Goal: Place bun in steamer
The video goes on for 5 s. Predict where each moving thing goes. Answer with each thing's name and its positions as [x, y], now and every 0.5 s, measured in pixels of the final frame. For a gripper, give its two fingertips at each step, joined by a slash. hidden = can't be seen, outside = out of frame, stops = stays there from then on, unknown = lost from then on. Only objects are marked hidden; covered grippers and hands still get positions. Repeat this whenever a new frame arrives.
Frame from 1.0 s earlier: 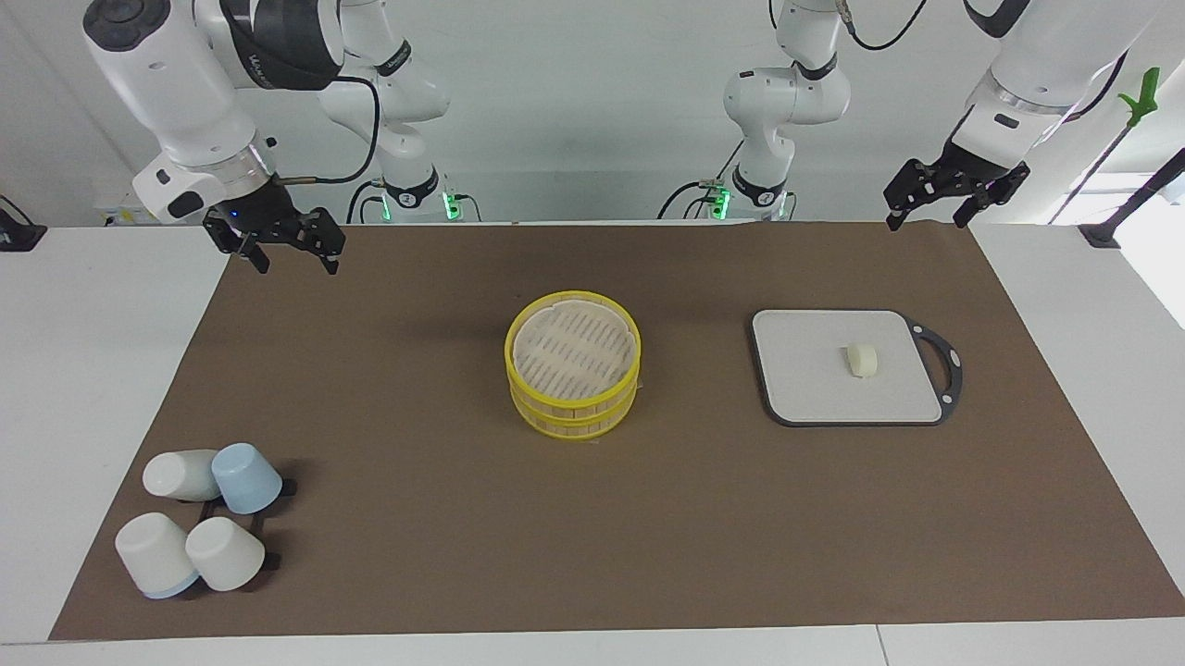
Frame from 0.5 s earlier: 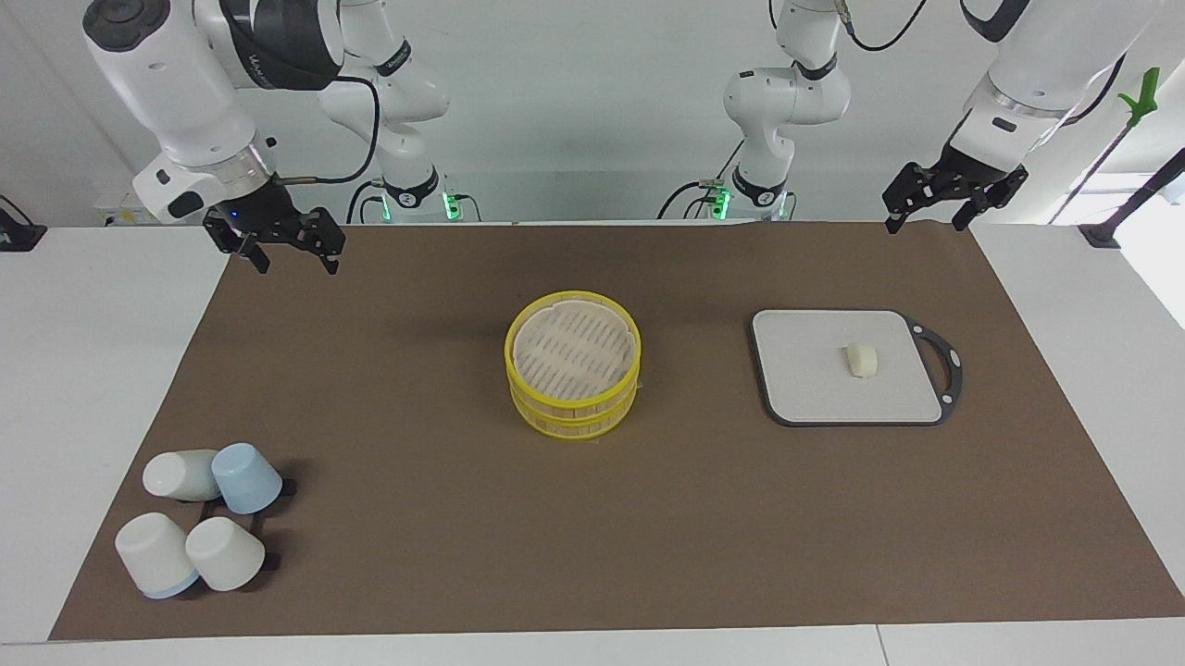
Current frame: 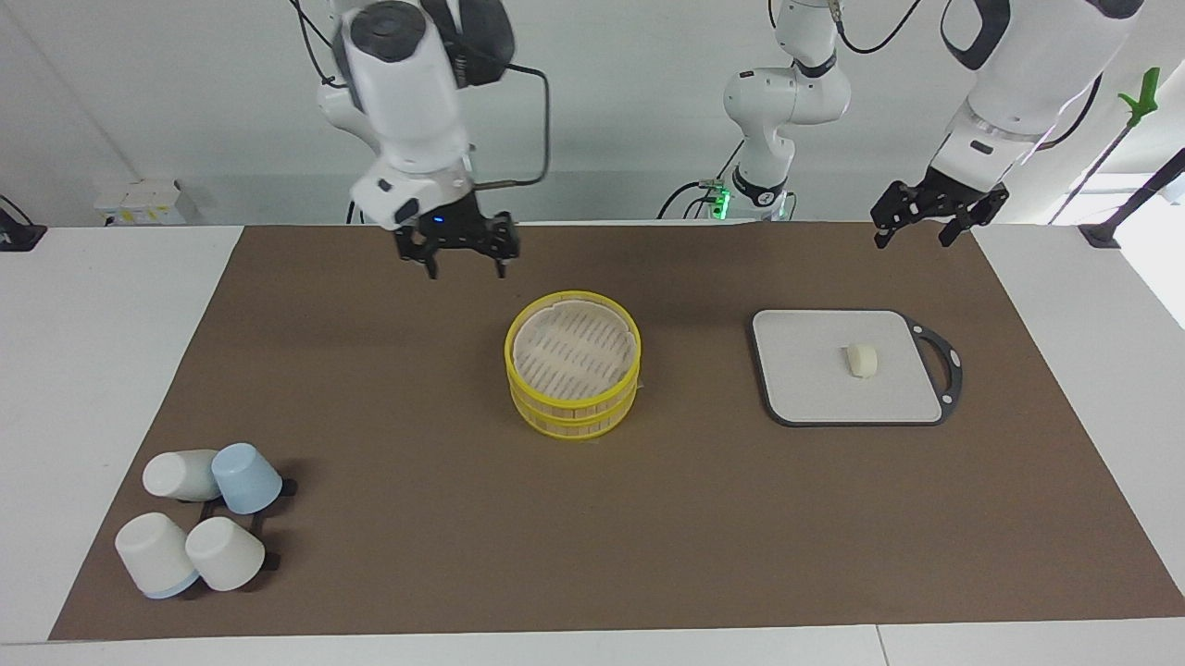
yellow-rimmed steamer lid: [572, 352] [572, 352] [572, 352] [571, 352] [448, 343] [305, 349] [271, 359] [292, 356] [426, 343] [536, 337] [564, 352]
small white bun: [861, 361] [861, 361] [861, 361] [861, 362] [845, 348] [664, 344] [583, 359] [583, 368] [583, 368] hidden hidden
robot's left gripper: [881, 247]/[941, 245] [847, 324]/[897, 324] [833, 364]/[880, 366] [848, 365]/[867, 366] [856, 349]/[876, 347] [641, 350]/[661, 345] [570, 373]/[588, 369] [562, 375]/[605, 365] [727, 315]/[779, 302] [877, 258]/[936, 253] [895, 236]/[957, 233]
robot's right gripper: [445, 277]/[507, 276] [592, 334]/[647, 335] [606, 347]/[654, 346] [631, 346]/[639, 346] [540, 337]/[546, 337] [385, 333]/[392, 332] [355, 338]/[361, 337] [358, 336]/[364, 335] [479, 342]/[485, 342] [620, 339]/[625, 339] [628, 353]/[633, 353]

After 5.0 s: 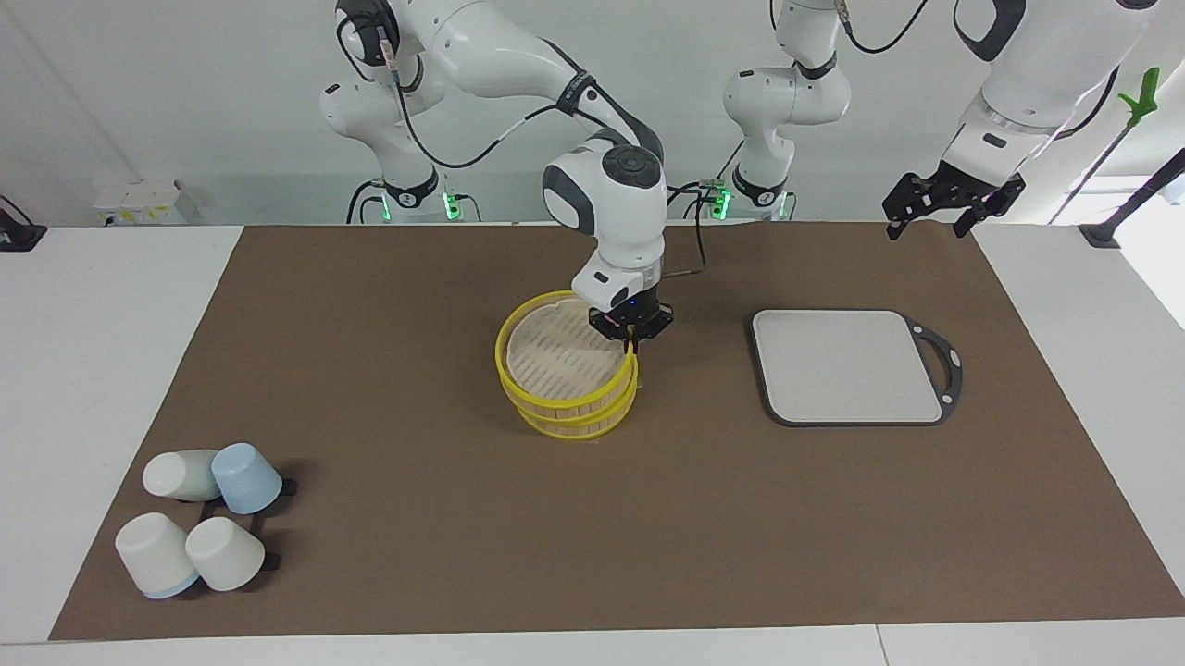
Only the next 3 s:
robot's right gripper: [629, 353]/[634, 353] [634, 352]/[639, 352] [633, 357]/[645, 356] [606, 348]/[658, 345] [431, 304]/[492, 314] [310, 231]/[373, 242] [279, 253]/[344, 259]

